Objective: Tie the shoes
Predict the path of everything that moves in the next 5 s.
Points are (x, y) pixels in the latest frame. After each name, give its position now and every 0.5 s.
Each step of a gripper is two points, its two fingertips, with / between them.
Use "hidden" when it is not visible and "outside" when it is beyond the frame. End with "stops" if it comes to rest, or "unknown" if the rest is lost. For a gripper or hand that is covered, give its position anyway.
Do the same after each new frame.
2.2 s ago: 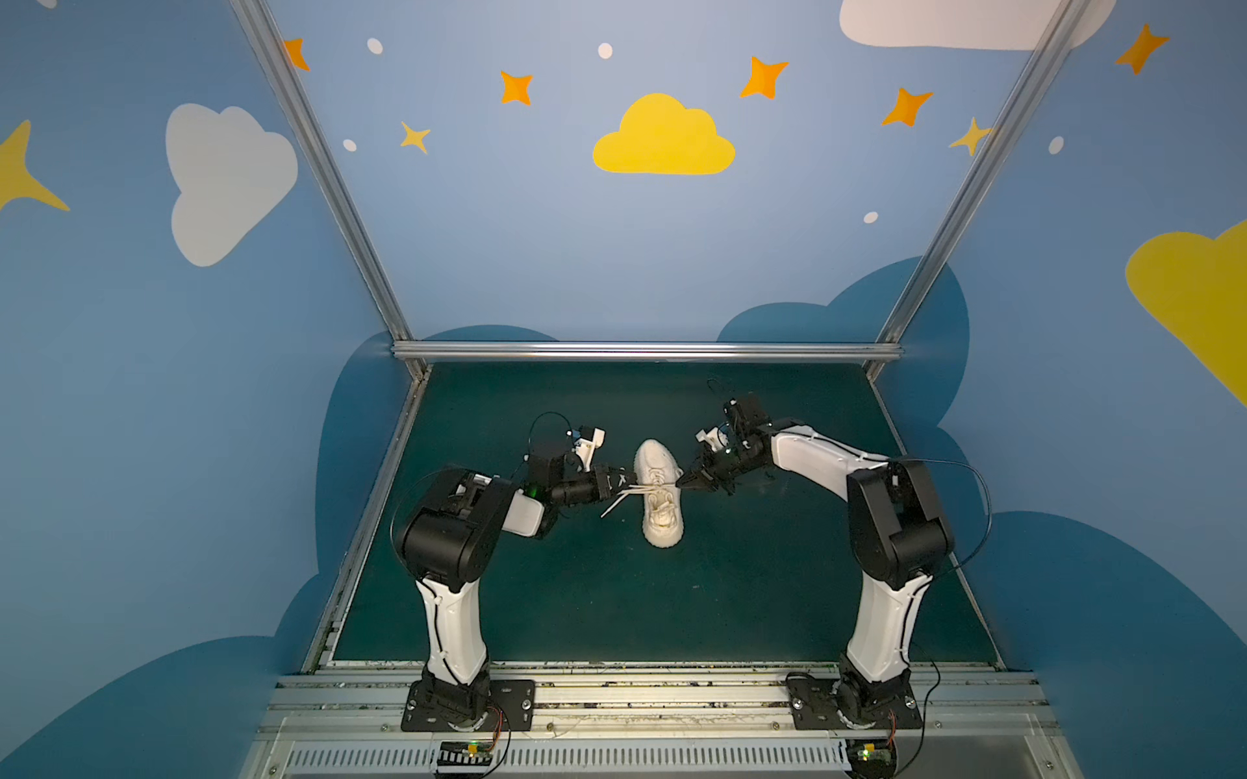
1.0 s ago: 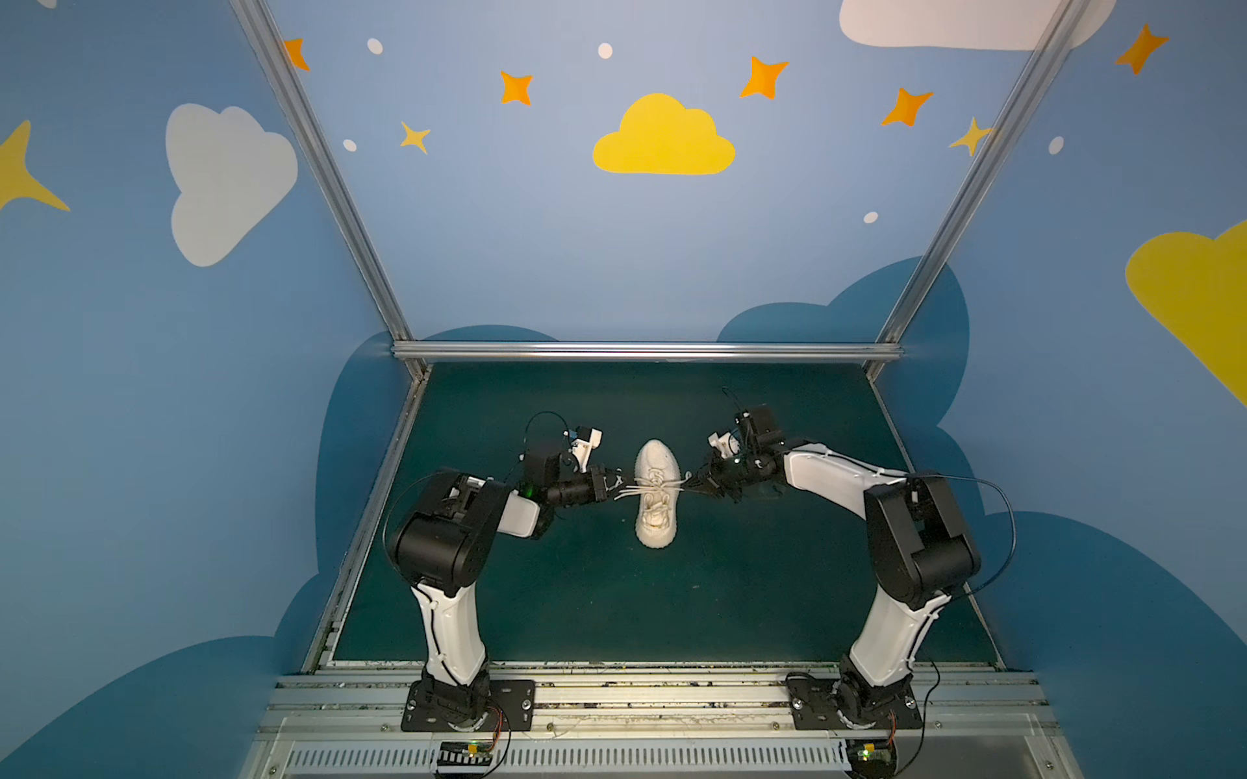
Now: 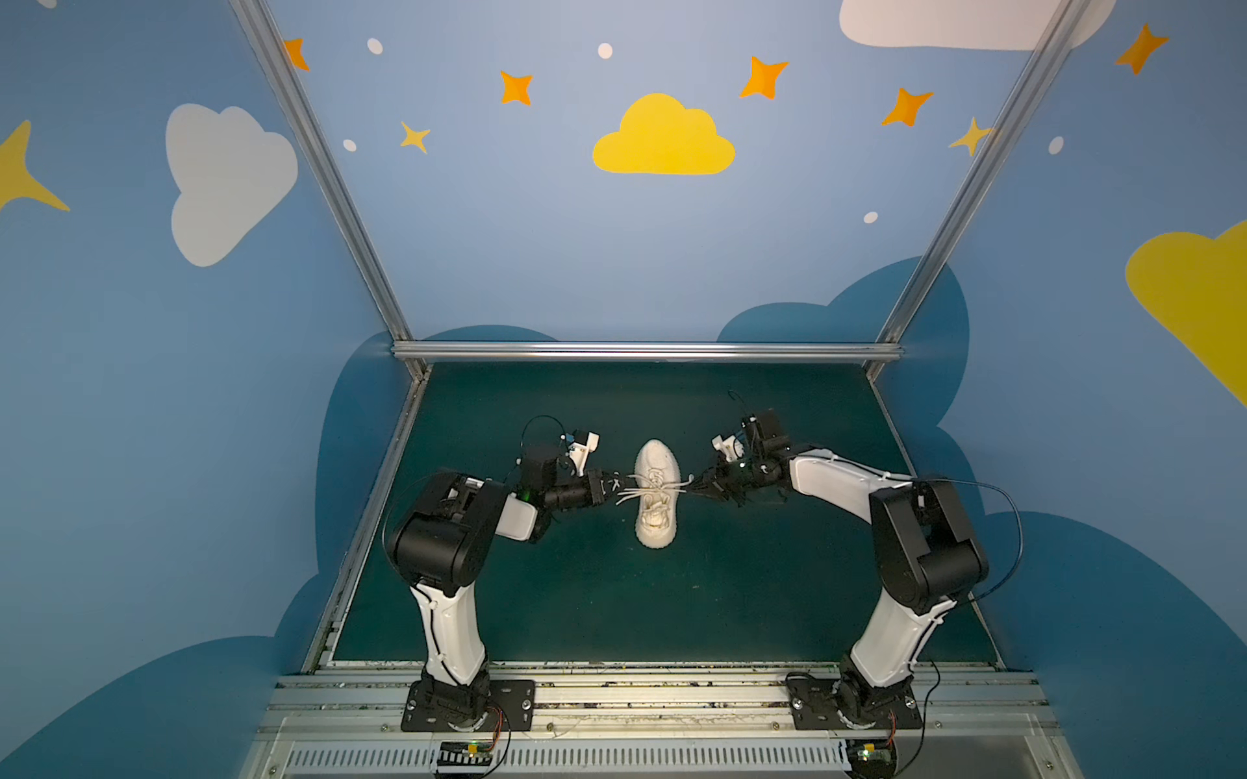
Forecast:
right gripper: (690, 485)/(692, 491) (690, 485)/(692, 491) (693, 484)/(694, 490) (685, 478)/(688, 484) (664, 466)/(668, 470) (645, 459)/(651, 463) (641, 471)/(646, 473) (639, 477)/(645, 479) (645, 477)/(650, 479) (680, 477)/(685, 481) (687, 470)/(693, 474)

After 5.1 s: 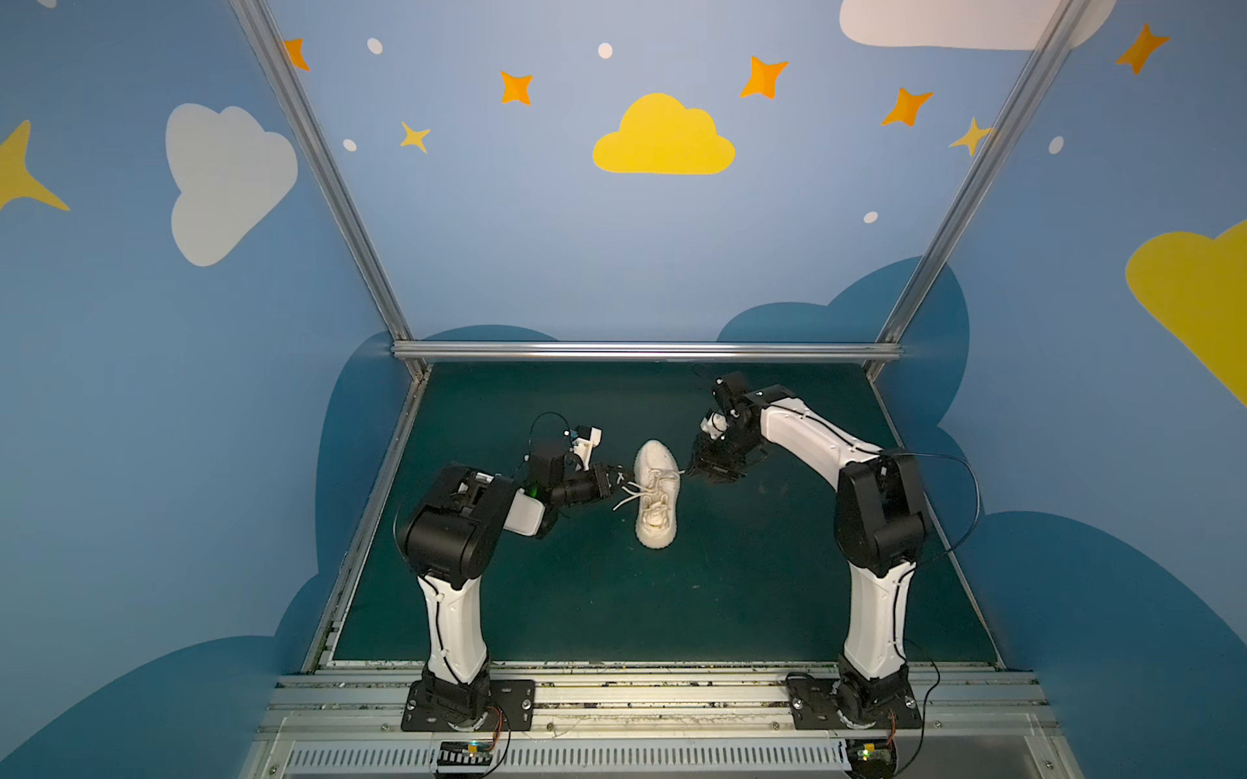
right gripper: (688, 469)/(694, 473) (648, 453)/(662, 462) (657, 473)/(672, 482) (671, 479)/(684, 489) (671, 465)/(681, 475) (648, 465)/(660, 475) (638, 470)/(650, 480) (635, 474)/(647, 482) (637, 479)/(649, 486) stops

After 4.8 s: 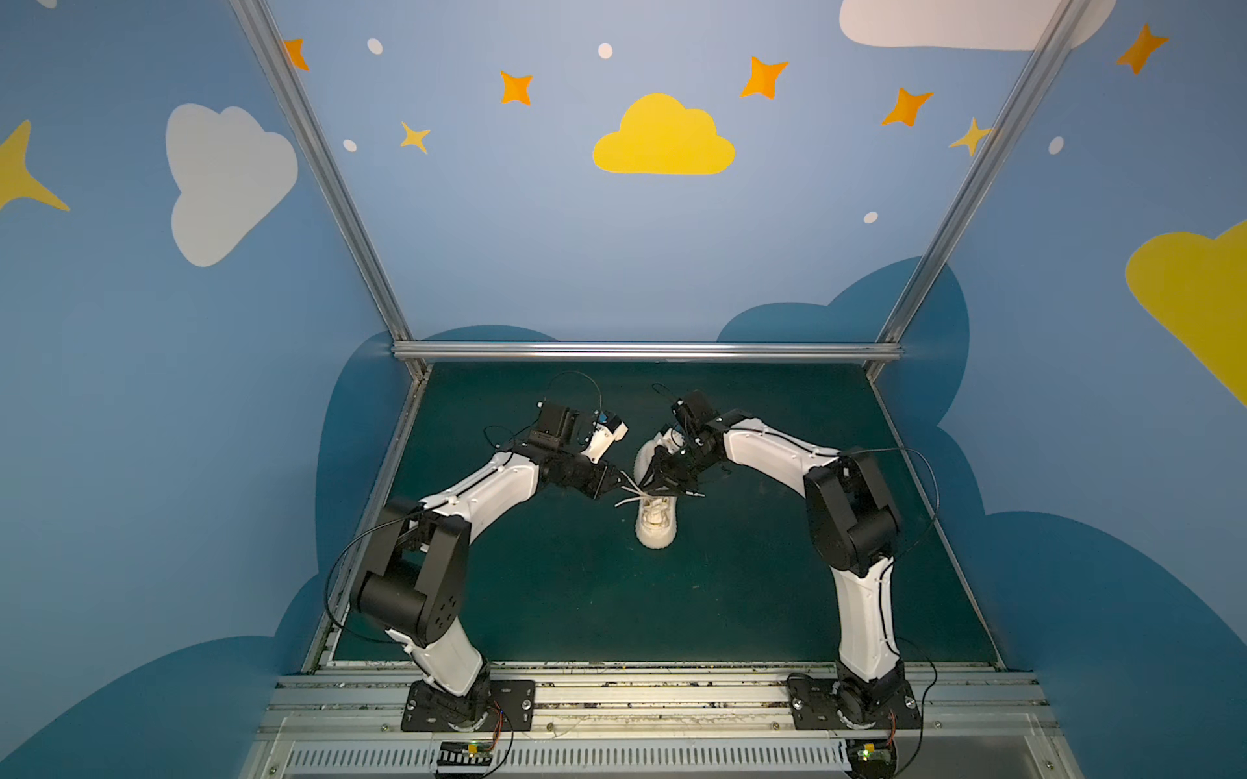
left gripper: (618, 475)/(614, 483) (616, 479)/(610, 487) (618, 479)/(612, 487) (618, 471)/(613, 480) (632, 488)/(628, 501) (635, 493)/(631, 506) (635, 495)/(631, 508) (635, 497)/(631, 508) (637, 495)/(633, 506) (620, 465)/(618, 483) (569, 472)/(568, 493)
right gripper: (641, 485)/(651, 491) (641, 485)/(651, 491) (641, 483)/(651, 489) (659, 462)/(670, 473) (661, 469)/(674, 479) (675, 482)/(682, 490) (681, 490)/(685, 498) (680, 501)/(684, 508) (678, 504)/(682, 512) (715, 465)/(723, 471) (775, 484)/(774, 501)

